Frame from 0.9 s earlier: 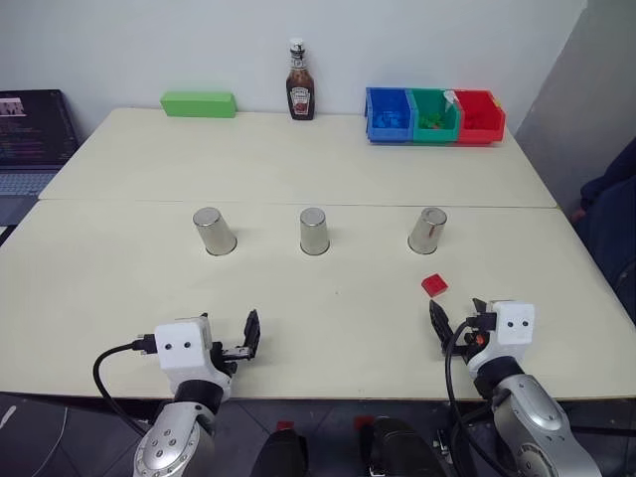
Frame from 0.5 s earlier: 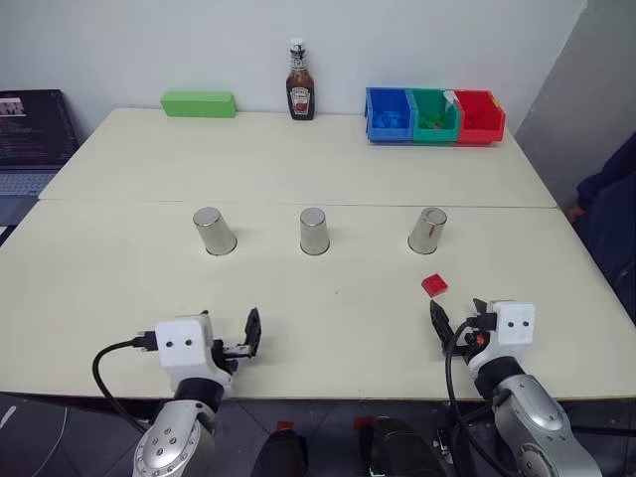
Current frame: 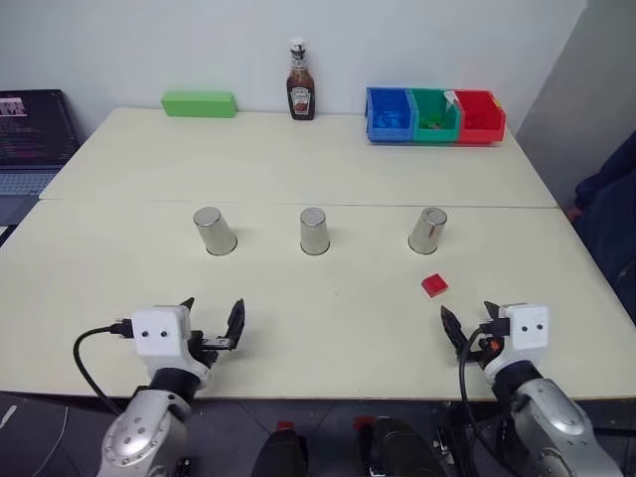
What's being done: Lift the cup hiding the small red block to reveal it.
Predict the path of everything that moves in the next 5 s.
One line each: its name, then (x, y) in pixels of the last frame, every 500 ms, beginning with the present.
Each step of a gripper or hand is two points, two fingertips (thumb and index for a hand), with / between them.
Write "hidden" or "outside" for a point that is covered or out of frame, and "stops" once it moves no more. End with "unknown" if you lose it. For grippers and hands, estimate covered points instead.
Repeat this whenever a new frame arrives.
steel cup: (426, 231) (426, 231) (424, 236) (430, 232) hidden (320, 230) (320, 230) (320, 230) (325, 230) stops
steel cup: (314, 232) (314, 232) (314, 232) (314, 232) (326, 237) (415, 232) (430, 233) (429, 234) (434, 235) stops
left gripper: (194, 297)/(241, 298) (190, 285)/(235, 294) (189, 285)/(233, 294) (194, 281)/(237, 291) (197, 279)/(240, 290) (198, 278)/(240, 289) (199, 276)/(241, 288) (204, 271)/(245, 285) (241, 245)/(279, 260) (288, 224)/(321, 239) (312, 220)/(343, 232)
right gripper: (442, 305)/(484, 301) (449, 299)/(491, 289) (439, 294)/(481, 280) (441, 298)/(482, 284) (442, 304)/(483, 290) (443, 301)/(484, 286) (441, 298)/(482, 281) (412, 284)/(448, 262) (396, 278)/(431, 253) (398, 278)/(431, 253) (403, 282)/(437, 258)
hand on the left: outside (571, 213)/(556, 204) (440, 244)/(405, 242) (445, 242)/(409, 242) (427, 231)/(395, 228) (354, 239)/(325, 235) (363, 228)/(327, 209) outside outside outside outside
hand on the right: outside outside (592, 249)/(604, 262) (558, 214)/(563, 228) (415, 208)/(409, 221) (415, 212)/(402, 222) (433, 212)/(416, 217) outside outside outside outside

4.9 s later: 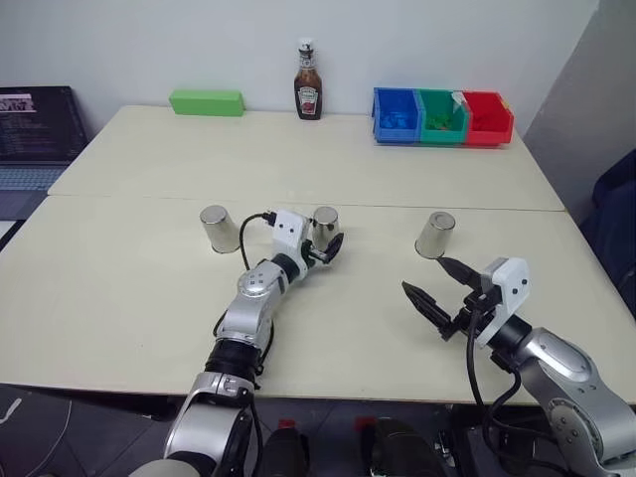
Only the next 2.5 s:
steel cup: (326, 230) (331, 227) (307, 229) (287, 243) (286, 252) (286, 253)
left gripper: (311, 220)/(343, 233) (317, 220)/(345, 229) (294, 224)/(321, 231) (272, 238)/(303, 244) (260, 257)/(295, 268) (244, 270)/(283, 285)
right gripper: (402, 281)/(436, 257) (404, 285)/(438, 262) (403, 286)/(438, 264) (400, 283)/(435, 261) (401, 288)/(436, 267) (403, 298)/(440, 277)

